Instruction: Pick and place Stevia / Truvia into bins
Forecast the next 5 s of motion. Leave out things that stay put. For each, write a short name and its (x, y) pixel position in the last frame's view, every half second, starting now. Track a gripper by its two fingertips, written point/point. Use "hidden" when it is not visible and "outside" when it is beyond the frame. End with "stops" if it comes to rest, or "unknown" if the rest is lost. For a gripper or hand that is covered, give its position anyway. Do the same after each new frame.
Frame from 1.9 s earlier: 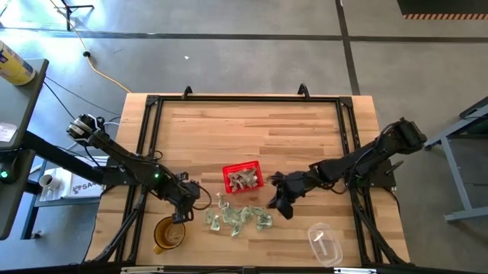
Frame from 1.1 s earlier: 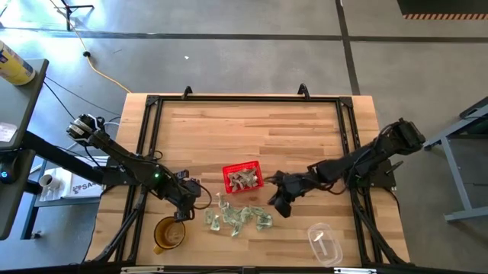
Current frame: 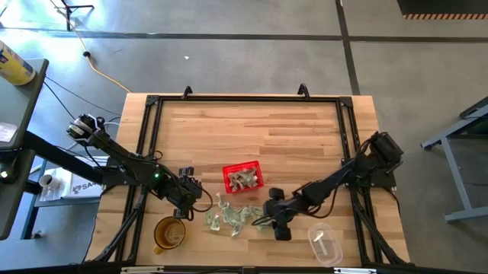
green sweetener packet 1: (260, 213) (260, 213) (260, 213) (261, 211) (262, 211) (261, 212) (260, 213) (262, 209) (259, 199) (252, 185) (245, 170)
robot's left gripper: (198, 190)/(197, 202) (198, 190)/(197, 202) (198, 189)/(197, 201) (198, 189)/(197, 201) (198, 189)/(197, 201) (199, 188)/(198, 200) (199, 188)/(198, 200) (199, 188)/(198, 200) (199, 188)/(198, 200) (200, 186)/(200, 198) (216, 192)/(224, 195)
robot's right gripper: (266, 226)/(265, 216) (268, 216)/(268, 208) (269, 217)/(269, 213) (268, 202)/(269, 202) (270, 205)/(271, 198) (264, 207)/(265, 198) (263, 206)/(264, 200) (265, 201)/(266, 197) (257, 169)/(257, 169) (240, 173)/(243, 168) (282, 165)/(289, 151)

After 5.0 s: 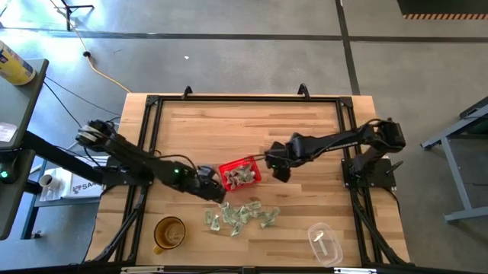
green sweetener packet 2: (222, 202) (222, 202) (223, 202) hidden (236, 177) stops
green sweetener packet 3: (272, 215) (272, 215) (272, 215) (272, 215) (272, 215) (272, 215) (272, 215) (264, 192) (254, 175) (246, 175) (244, 175)
robot's left gripper: (216, 192)/(224, 195) (217, 198)/(226, 200) (209, 194)/(209, 194) (238, 173)/(238, 174) (206, 182)/(214, 197) (196, 187)/(200, 200) (189, 181)/(194, 193) (193, 186)/(198, 198) (199, 193)/(205, 204) (199, 209)/(209, 216) (202, 211)/(211, 217)
robot's right gripper: (282, 165)/(289, 151) (289, 167)/(297, 154) (287, 163)/(296, 150) (287, 165)/(295, 153) (279, 180)/(285, 166) (278, 215)/(271, 200) (276, 216)/(273, 207) (273, 198)/(273, 198) (249, 175)/(250, 172) (265, 164)/(266, 149) (274, 167)/(276, 153)

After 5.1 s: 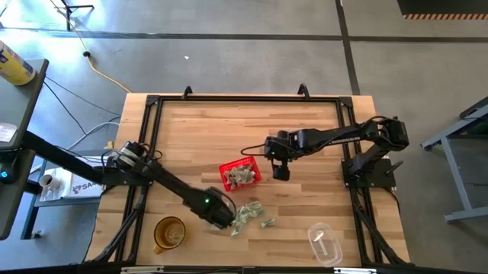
green sweetener packet 5: (268, 223) (268, 223) (268, 223) (268, 223) (268, 223) (268, 223) (270, 221) (269, 221) (268, 222) (265, 218) (252, 190)
robot's left gripper: (204, 211)/(211, 215) (202, 193)/(203, 194) (241, 166)/(243, 168) (218, 180)/(223, 191) (195, 179)/(198, 190) (188, 176)/(191, 187) stops
robot's right gripper: (274, 167)/(276, 153) (274, 160)/(278, 145) (278, 151)/(282, 137) (284, 192)/(280, 178) (277, 227)/(270, 212) (273, 224)/(271, 212) (278, 219)/(278, 217) (277, 232)/(270, 219) (269, 233)/(263, 224) (262, 218)/(262, 218) (251, 180)/(251, 180)

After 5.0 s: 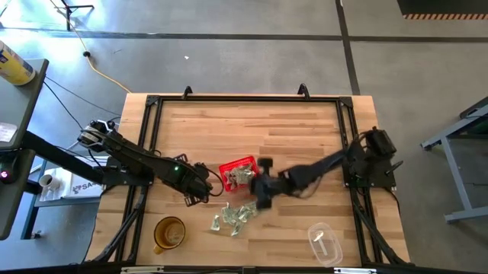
green sweetener packet 5: (252, 190) (242, 175) (242, 175) (242, 175) (242, 175) (242, 175) hidden (242, 175) stops
green sweetener packet 6: (216, 223) (216, 223) (216, 223) (216, 223) (216, 223) hidden hidden (239, 174) stops
green sweetener packet 7: (258, 209) (258, 209) (258, 209) (258, 209) (258, 209) (258, 209) (258, 209) (258, 209) (258, 209) (257, 209) (254, 196)
robot's left gripper: (191, 176)/(194, 186) (196, 192)/(201, 200) (208, 201)/(216, 206) (210, 219)/(219, 221) (208, 218)/(217, 221) (204, 187)/(205, 188) (239, 166)/(240, 168) (226, 176)/(231, 185) (200, 177)/(207, 187) (194, 173)/(199, 184) (195, 173)/(200, 184)
robot's right gripper: (251, 180)/(251, 180) (247, 172)/(248, 166) (260, 171)/(260, 156) (274, 159)/(275, 145) (280, 162)/(281, 149) (282, 156)/(286, 143) (289, 153)/(296, 141) (275, 186)/(273, 171) (266, 216)/(262, 202) (261, 214)/(260, 204) (260, 204)/(260, 204)

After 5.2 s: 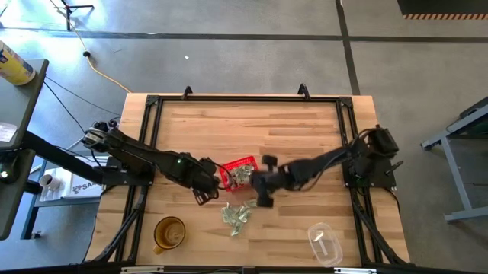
green sweetener packet 7: (252, 186) (247, 179) (244, 174) hidden hidden hidden hidden hidden (247, 169) stops
robot's left gripper: (199, 175)/(204, 186) (218, 191)/(223, 200) (216, 180)/(224, 187) (190, 171)/(201, 176) (188, 169)/(198, 174) (187, 167)/(197, 173) (188, 168)/(198, 173) (193, 170)/(202, 176) (208, 182)/(211, 193) (213, 194)/(215, 204) (217, 193)/(219, 203)
robot's right gripper: (255, 183)/(256, 182) (254, 177)/(256, 169) (252, 175)/(252, 172) (237, 175)/(237, 174) (234, 165)/(234, 165) (245, 174)/(245, 174) (241, 171)/(241, 171) (247, 166)/(247, 165) (263, 181)/(264, 172) (258, 208)/(259, 195) (256, 209)/(255, 198)

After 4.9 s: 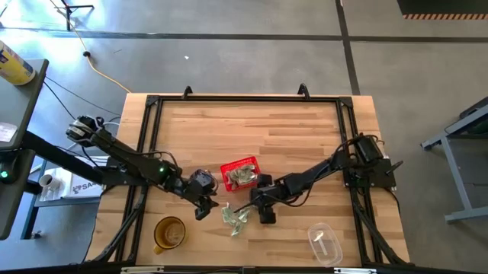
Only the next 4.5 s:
green sweetener packet 8: (252, 203) hidden hidden (245, 176) stops
green sweetener packet 9: (230, 212) (230, 212) (230, 212) (230, 212) (230, 212) (230, 212) (230, 212) (233, 208) (238, 192) (240, 179)
robot's left gripper: (217, 195)/(219, 205) (220, 200)/(222, 210) (226, 201)/(224, 213) (225, 201)/(224, 213) (228, 205)/(223, 217) (234, 201)/(230, 209) (231, 203)/(228, 210) (229, 207)/(229, 207) (234, 179)/(234, 180) (228, 177)/(228, 181)
robot's right gripper: (255, 209)/(255, 197) (259, 206)/(259, 205) (267, 201)/(267, 201) (249, 179)/(250, 177) (257, 192)/(260, 181) (264, 200)/(268, 188) (264, 198)/(268, 186) (265, 197)/(270, 185) (266, 196)/(271, 184) (272, 204)/(276, 191)

